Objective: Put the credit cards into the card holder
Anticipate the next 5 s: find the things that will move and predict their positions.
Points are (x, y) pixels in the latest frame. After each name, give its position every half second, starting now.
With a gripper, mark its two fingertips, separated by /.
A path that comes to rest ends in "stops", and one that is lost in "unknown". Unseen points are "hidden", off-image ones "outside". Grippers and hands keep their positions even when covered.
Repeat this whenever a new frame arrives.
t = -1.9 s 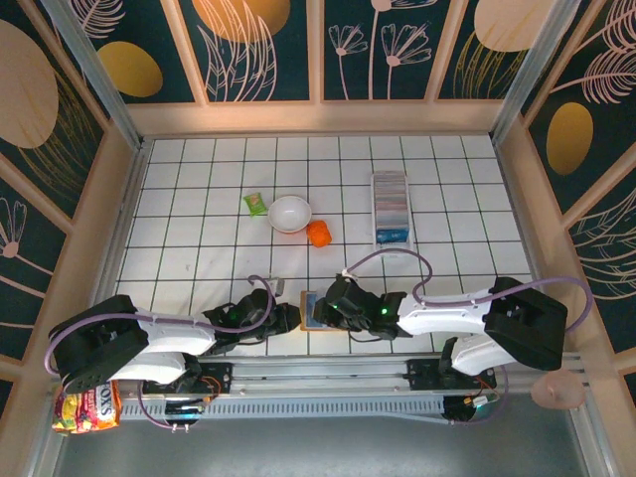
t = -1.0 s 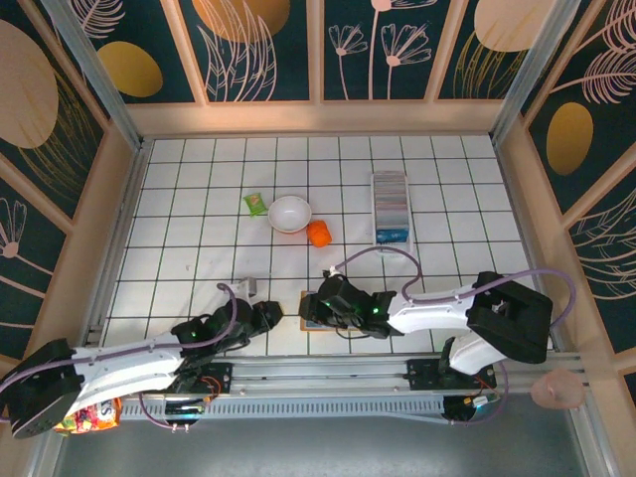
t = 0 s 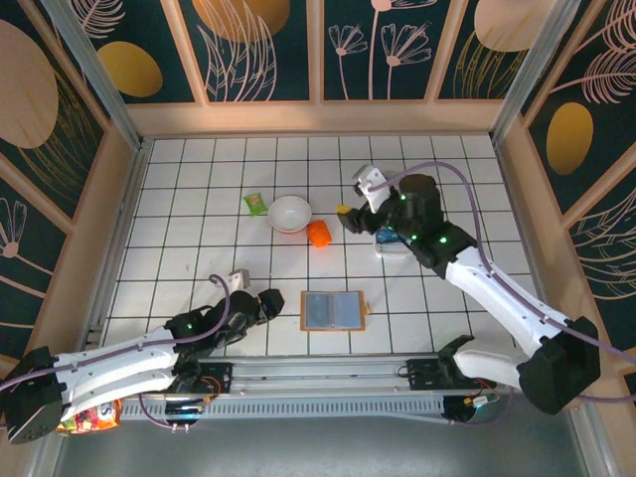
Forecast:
blue credit card: (392, 236) (392, 236) (392, 236) (392, 236) (392, 236) (392, 236) (392, 236) hidden (363, 241) (358, 266) (389, 232)
robot's left gripper: (260, 302)/(279, 295) (269, 299)/(288, 294) (271, 301)/(290, 296) (271, 301)/(291, 297) (275, 302)/(293, 298) (277, 302)/(293, 299) stops
robot's right gripper: (338, 207)/(357, 186) (393, 222)/(399, 191) (391, 230)/(390, 201) (388, 236)/(384, 208) (389, 232)/(386, 213) (390, 229)/(388, 219) (390, 225)/(389, 221) (389, 228)/(389, 228) (362, 246)/(362, 246) (362, 264)/(362, 264) (384, 222)/(384, 222)

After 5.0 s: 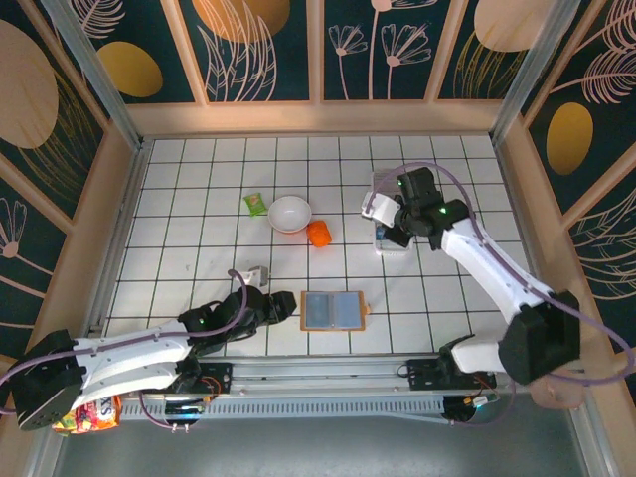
robot's right gripper: (385, 222)/(385, 222) (392, 230)/(392, 230) (390, 234)/(390, 234) (389, 232)/(389, 225) (391, 238)/(391, 206) (391, 236)/(390, 208) (392, 232)/(391, 217) (391, 226)/(391, 217) (394, 226)/(393, 221) (390, 233)/(390, 233) (383, 227)/(383, 227)

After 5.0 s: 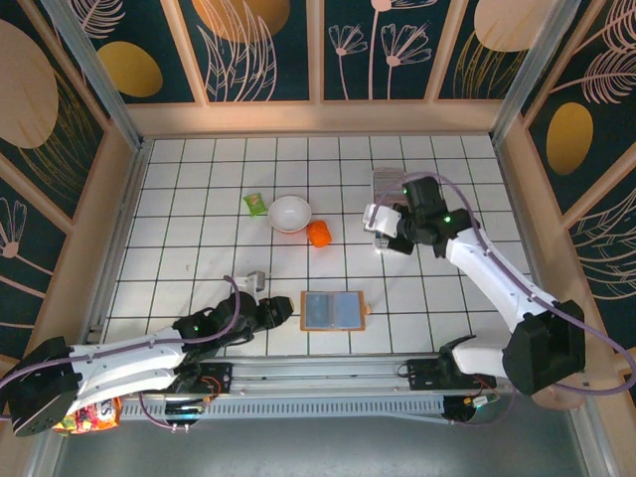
blue credit card: hidden (383, 219) (386, 216) (389, 228) (391, 233) hidden hidden hidden (390, 212) stops
robot's right gripper: (384, 231)/(384, 231) (386, 222)/(386, 222) (392, 212)/(392, 212) (394, 236)/(394, 236) (393, 241)/(395, 235) (392, 240)/(397, 226) (391, 235)/(397, 213) (385, 236)/(392, 213) (398, 206)/(417, 190) (393, 209)/(413, 200) (395, 213)/(412, 204)

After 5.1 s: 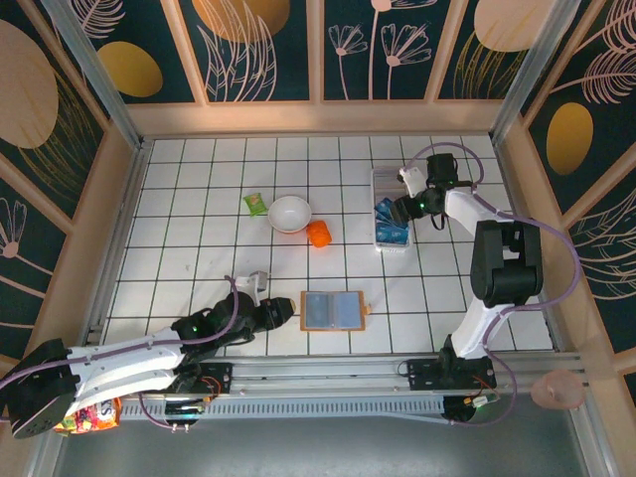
robot's right gripper: (395, 212)/(412, 204) (398, 210)/(410, 205) (394, 215)/(407, 211) (404, 196)/(423, 195) (390, 201)/(413, 200) (391, 202)/(411, 201) (395, 199)/(408, 199) (391, 197)/(409, 199) (394, 199)/(407, 200) (401, 199)/(408, 200) (403, 200)/(406, 201)

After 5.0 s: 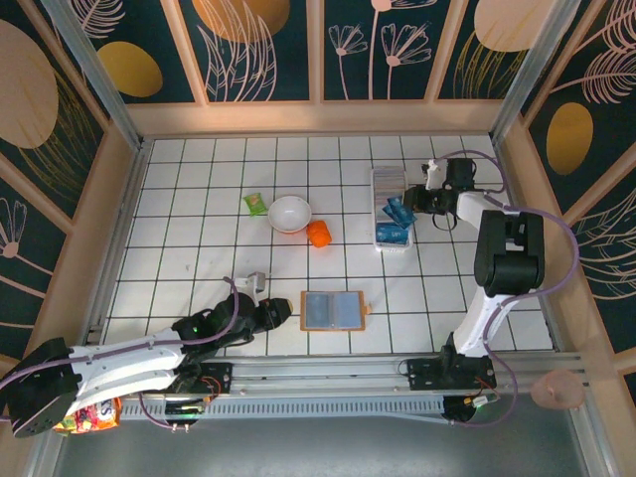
blue credit card: (399, 210) (399, 209) (392, 217) (373, 237) (344, 294) (337, 307) (335, 302) (332, 302) (333, 304) stops
robot's left gripper: (287, 306)/(291, 305) (288, 306)/(291, 305) (289, 305)/(292, 304) (293, 307)/(298, 306) (300, 309)/(307, 307) (299, 310)/(307, 308) stops
robot's right gripper: (403, 200)/(406, 201) (404, 197)/(406, 197) (402, 195)/(402, 195) (386, 205)/(386, 205) (341, 283)/(341, 283) (345, 295)/(345, 295) (343, 286)/(343, 286) (338, 287)/(338, 287) (341, 291)/(341, 291) stops

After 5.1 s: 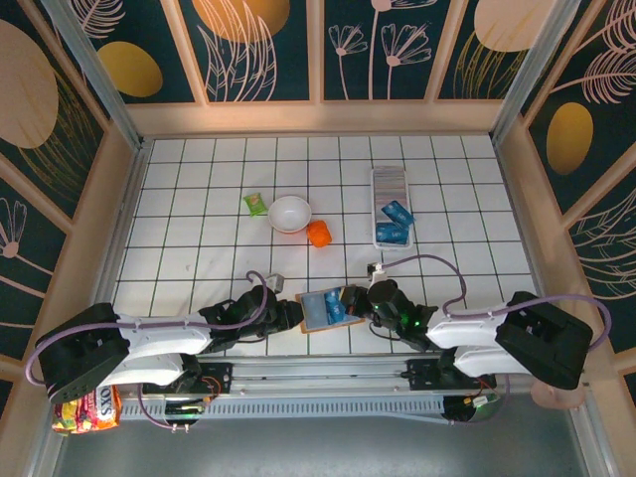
blue credit card: (334, 307) (331, 307) (330, 307) (328, 308) (324, 310) (322, 308) (321, 308) (322, 312) (322, 313) (319, 311) (317, 309)
robot's right gripper: (343, 292)/(343, 292) (339, 293)/(339, 293) (338, 294)/(338, 294) (335, 292)/(335, 292) (331, 297)/(331, 297) (328, 291)/(328, 291) (325, 293)/(325, 293) (318, 296)/(328, 295) (331, 307)/(335, 307) (331, 314)/(331, 314) (331, 310)/(331, 310)

